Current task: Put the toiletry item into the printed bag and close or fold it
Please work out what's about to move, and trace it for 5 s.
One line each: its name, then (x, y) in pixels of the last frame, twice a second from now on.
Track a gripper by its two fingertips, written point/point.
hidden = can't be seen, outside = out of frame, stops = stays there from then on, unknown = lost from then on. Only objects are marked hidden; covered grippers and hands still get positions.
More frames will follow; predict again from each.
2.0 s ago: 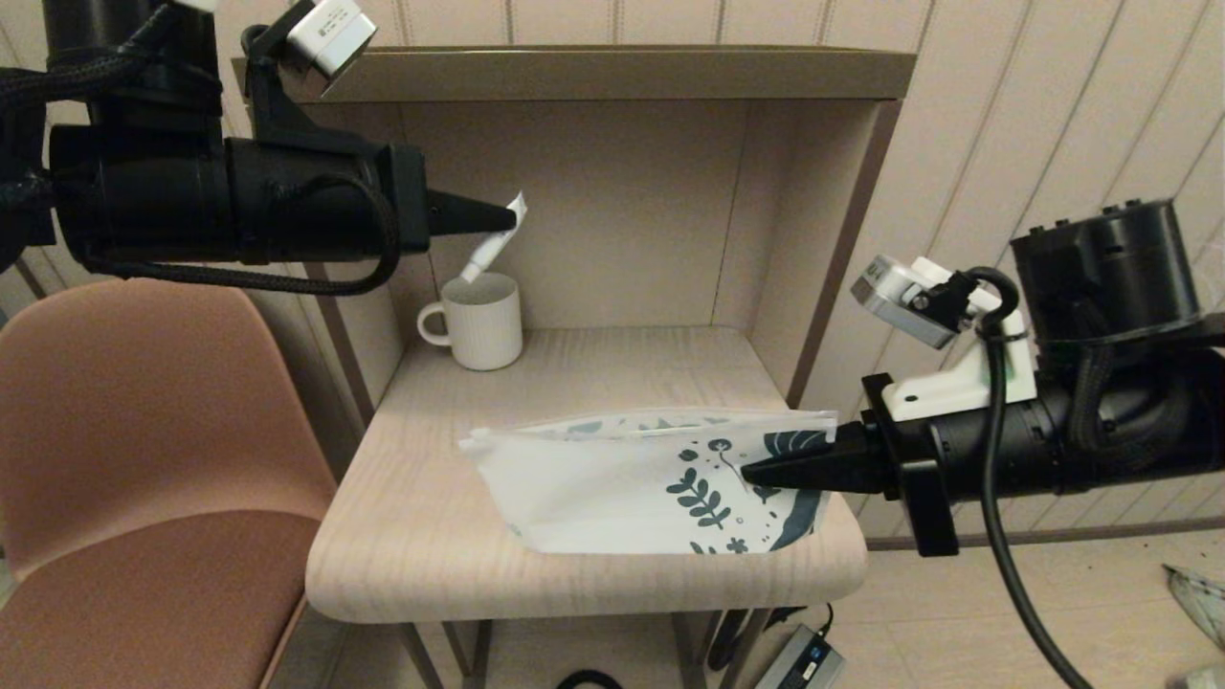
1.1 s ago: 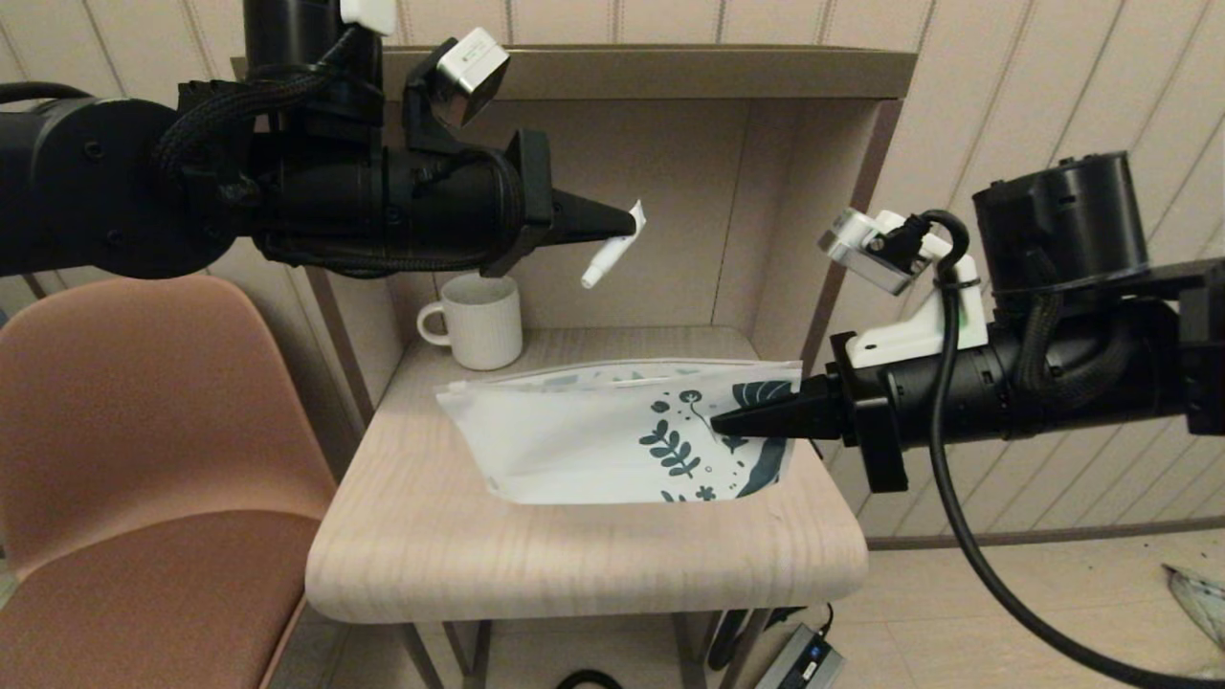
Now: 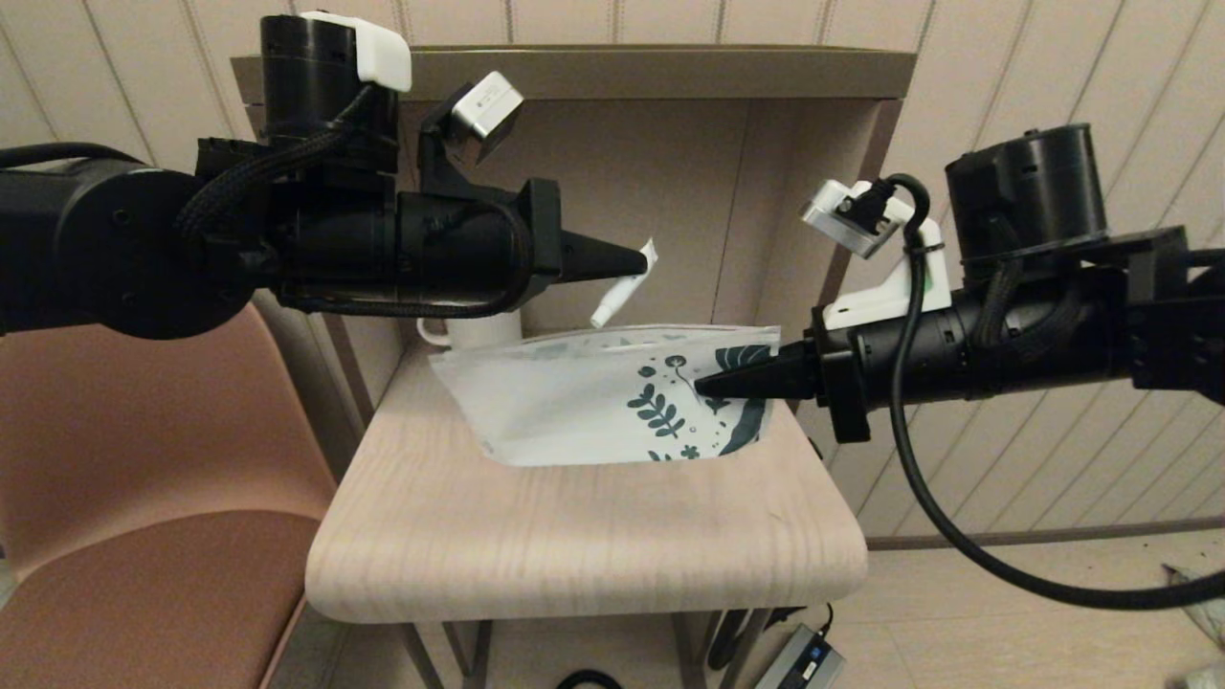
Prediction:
small white tube: (626, 283) (631, 283) (639, 297) (648, 314) (657, 331) (650, 302) (639, 266) (631, 272) (623, 278) (616, 287) (617, 307)
robot's left gripper: (644, 262)/(647, 260) (645, 257)/(648, 255) (655, 281)/(658, 280) (655, 289)/(658, 288) (675, 308)/(678, 307) (684, 277)/(687, 276) (658, 241)/(661, 242) (639, 266)/(641, 269) (640, 247)/(643, 249) (640, 267)/(643, 269) (646, 293)/(648, 295)
robot's right gripper: (698, 391)/(700, 389) (690, 395)/(691, 394) (689, 389)/(690, 387) (689, 382)/(690, 380) (686, 372)/(687, 370) (686, 381)/(687, 379) (689, 399)/(690, 398) (696, 404)/(696, 401) (701, 422)/(702, 419) (693, 383)/(694, 380) (690, 385)/(691, 382)

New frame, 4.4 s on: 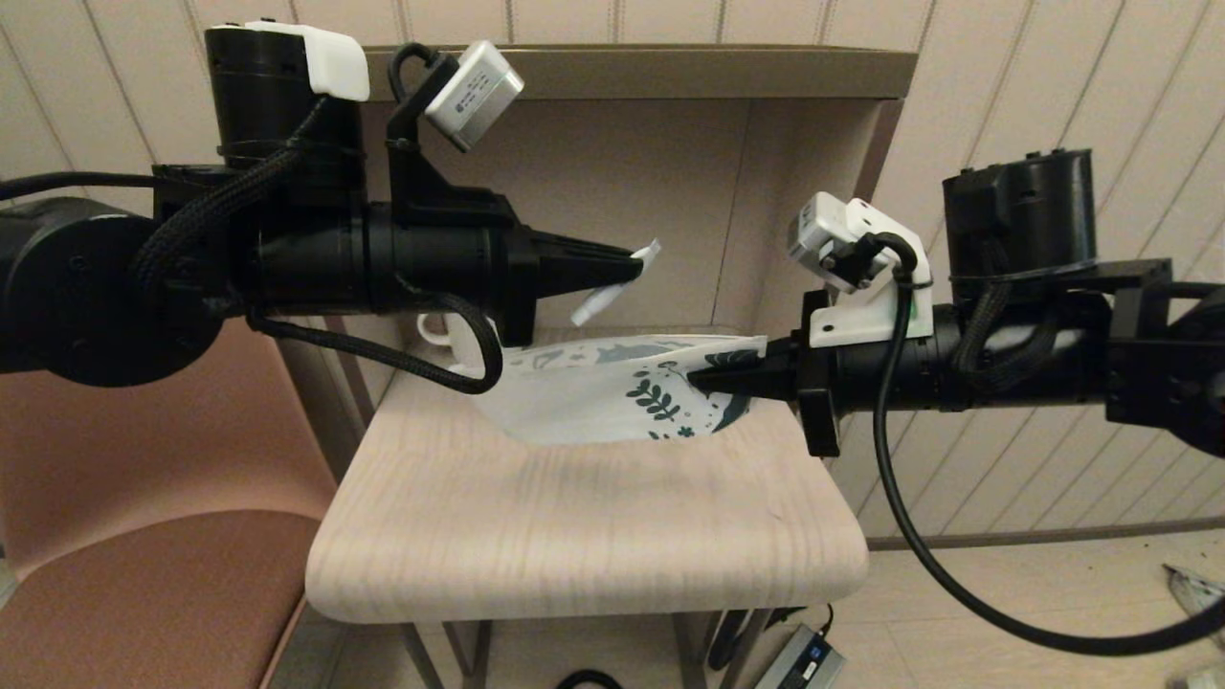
small white tube: (616, 283) (617, 303) (618, 323) (625, 347) (636, 360) (624, 359) (609, 356) (615, 361) (620, 377) hidden hidden
robot's left gripper: (639, 258)/(641, 260) (646, 297)/(648, 299) (645, 302)/(647, 305) (651, 325)/(653, 328) (659, 344)/(661, 347) (656, 315)/(658, 318) (631, 337)/(632, 342) (635, 346)/(636, 350) (639, 365)/(640, 369) (631, 352)/(638, 387) (628, 284)/(651, 369)

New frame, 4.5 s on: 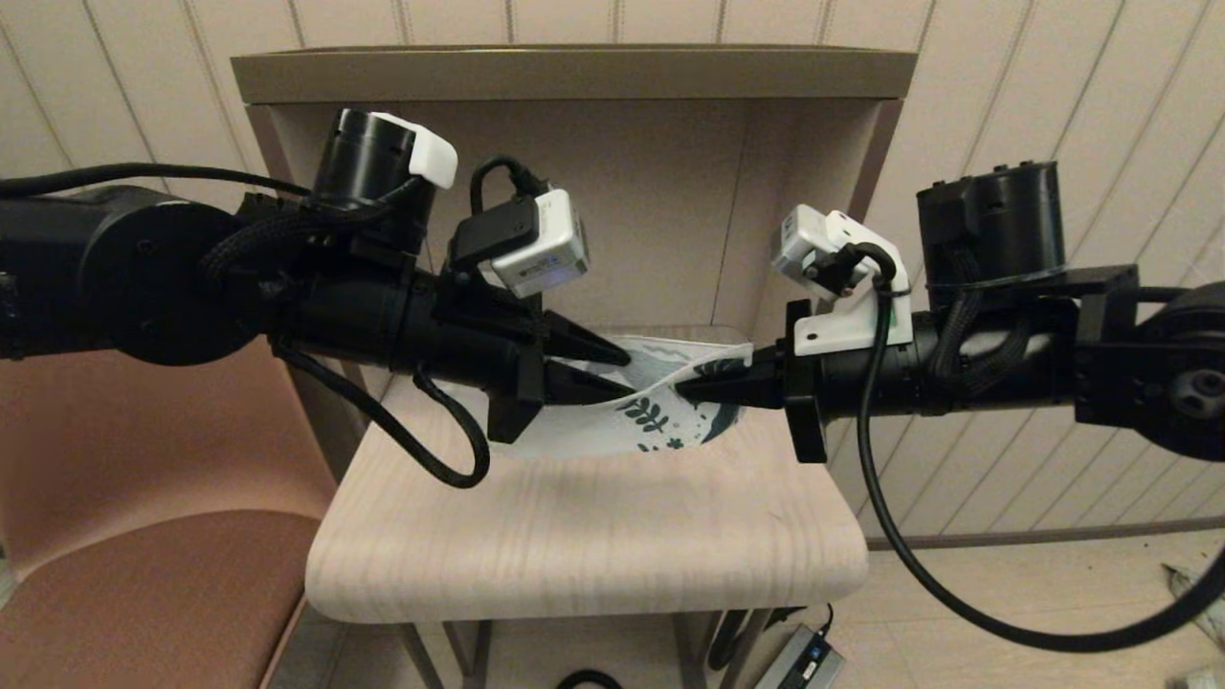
white leaf-print zipper bag: (599, 396) (600, 404) (602, 412) (603, 419) (618, 400) (631, 342) (634, 321) (614, 348) (604, 370) (605, 366) (608, 357)
robot's left gripper: (631, 357)/(637, 387) (630, 289)/(652, 373) (562, 249)/(588, 314) (521, 331)/(522, 333) (484, 290)/(485, 291) (470, 318)/(471, 320) (465, 319)/(471, 333) (458, 306)/(473, 354) (474, 320)/(490, 396) (428, 286)/(442, 365) (431, 297)/(440, 381)
robot's right gripper: (679, 392)/(680, 389) (681, 396)/(682, 393) (682, 398)/(683, 394) (685, 396)/(686, 392) (697, 375)/(698, 372) (723, 330)/(723, 328) (732, 299)/(733, 297) (714, 328)/(715, 326) (696, 334)/(697, 333) (732, 316)/(732, 315) (727, 309)/(728, 308)

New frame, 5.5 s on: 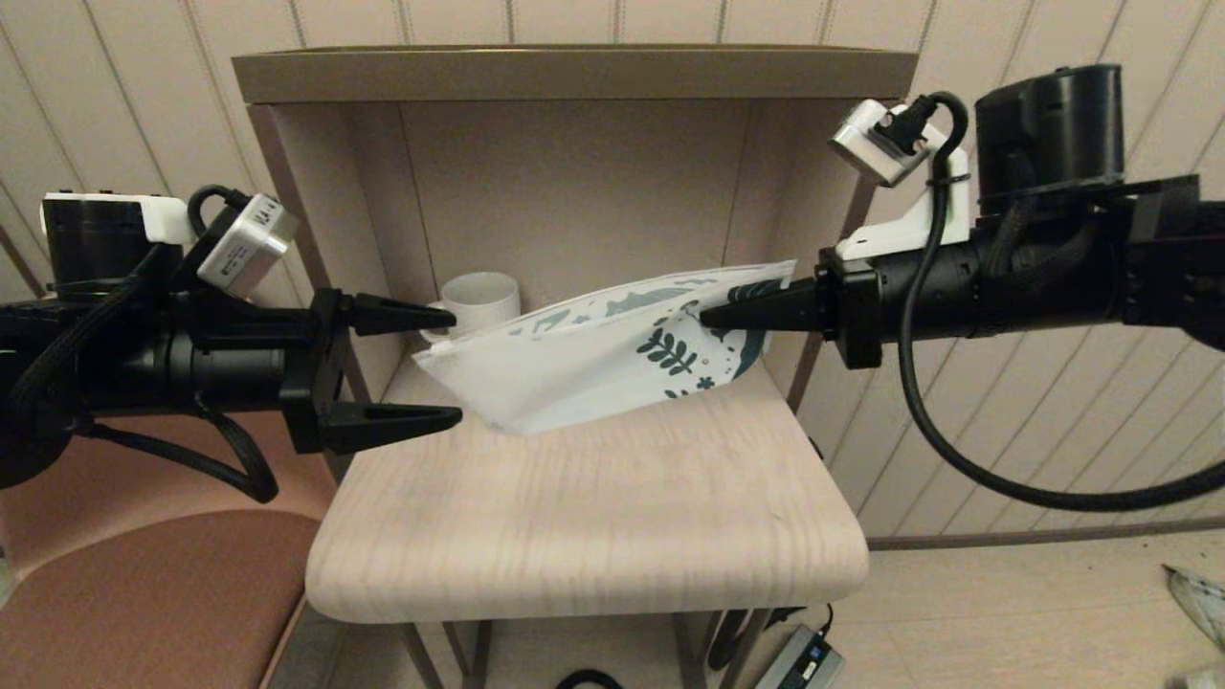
white leaf-print zipper bag: (611, 348) (599, 355) (587, 361) (580, 354) (588, 372) (589, 374) (588, 376) (590, 394) (608, 417) (643, 433) (668, 433)
robot's left gripper: (455, 314)/(460, 408) (493, 337)/(493, 446) (505, 346)/(505, 455) (505, 348)/(506, 451) (509, 385)/(509, 405) (512, 396)/(512, 399) (514, 400)/(514, 402) (516, 403)/(516, 405) (523, 422)/(523, 425) (558, 440)/(558, 443) (591, 437)/(591, 439)
robot's right gripper: (703, 322)/(704, 320) (684, 323)/(685, 322) (684, 325)/(684, 324) (681, 324)/(682, 322) (681, 330)/(681, 329) (677, 339)/(677, 337) (678, 329)/(681, 325) (683, 347)/(698, 318) (732, 315)/(744, 279) (743, 329)/(741, 265) (670, 322)/(676, 285)

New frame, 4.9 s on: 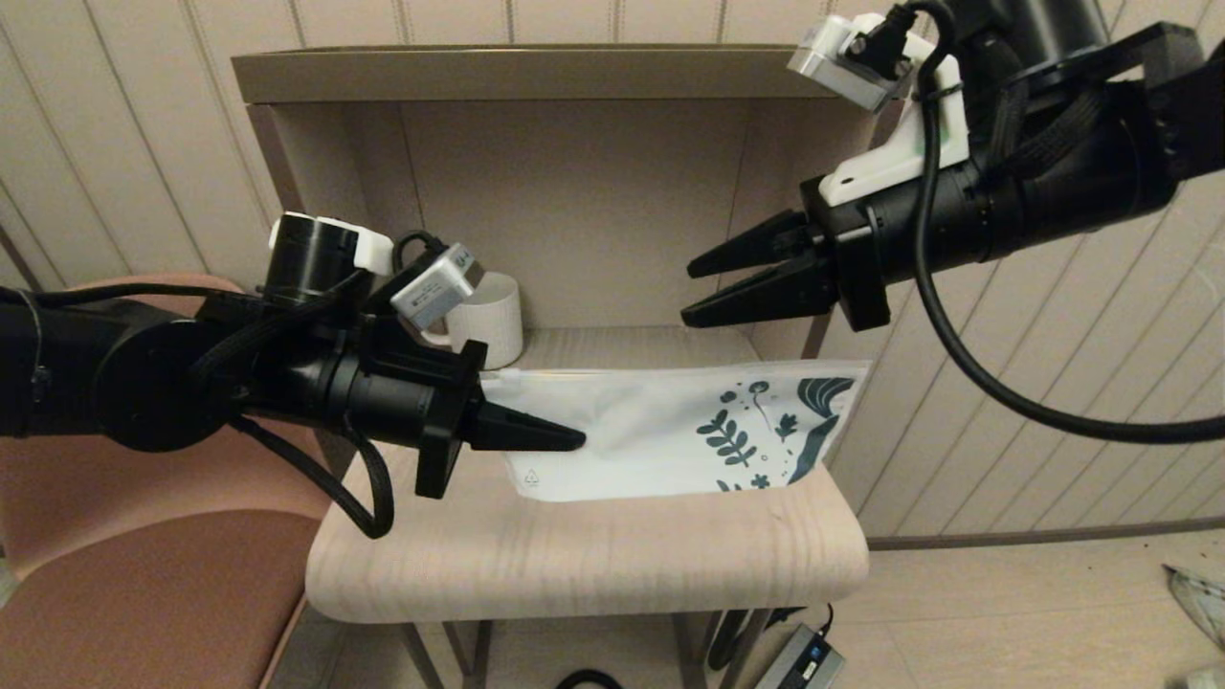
white leaf-print zipper bag: (670, 431) (663, 440) (656, 449) (672, 465) (682, 488) (688, 465) (692, 426) (699, 425) (708, 437) stops
robot's left gripper: (584, 429)/(584, 431) (598, 481)/(598, 484) (582, 448)/(582, 450) (605, 457)/(606, 460) (620, 472)/(620, 475) (620, 461)/(621, 464) (631, 408)/(631, 410) (638, 419)/(639, 421) (646, 432)/(647, 435) stops
robot's right gripper: (685, 319)/(692, 273) (628, 338)/(629, 335) (617, 360)/(617, 357) (621, 375)/(621, 370) (644, 385)/(650, 330) (644, 413)/(650, 327) (624, 406)/(638, 318) (607, 381)/(625, 309) (636, 383)/(623, 315) (634, 396)/(622, 328) (633, 404)/(621, 334)

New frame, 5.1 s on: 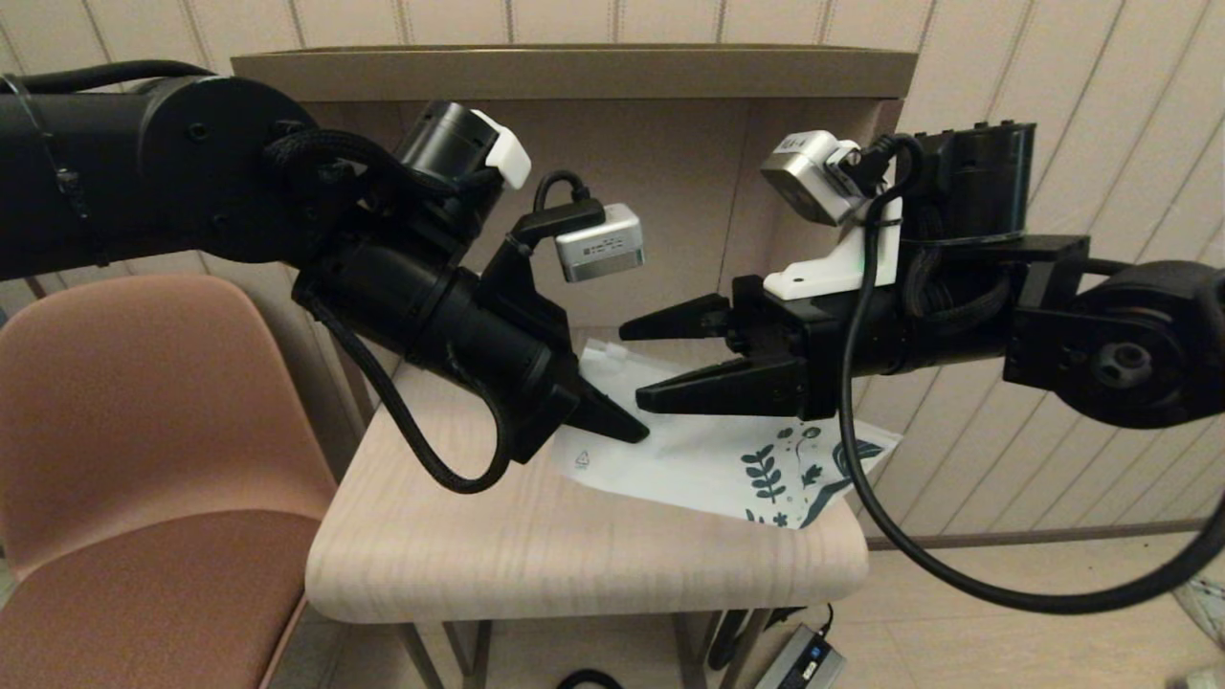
white leaf-print zipper bag: (716, 438) (727, 436) (736, 436) (746, 436) (743, 442) (746, 439) (714, 415) (680, 390) (643, 364) (601, 339) (578, 326)
robot's left gripper: (647, 427)/(648, 429) (655, 426)/(656, 428) (660, 421)/(661, 423) (666, 423)/(667, 425) (665, 426)/(666, 429) (666, 425)/(667, 427) (663, 418)/(664, 420) (620, 377)/(621, 379) (570, 349)/(570, 351) (523, 327)/(523, 329) (506, 320)/(507, 322)
robot's right gripper: (633, 403)/(621, 334) (632, 400)/(620, 333) (630, 379)/(622, 346) (627, 362)/(626, 358) (631, 369)/(630, 365) (665, 369)/(664, 365) (676, 362)/(675, 359) (690, 360)/(689, 356) (713, 341)/(712, 338) (737, 320)/(736, 317) (755, 302)/(754, 300)

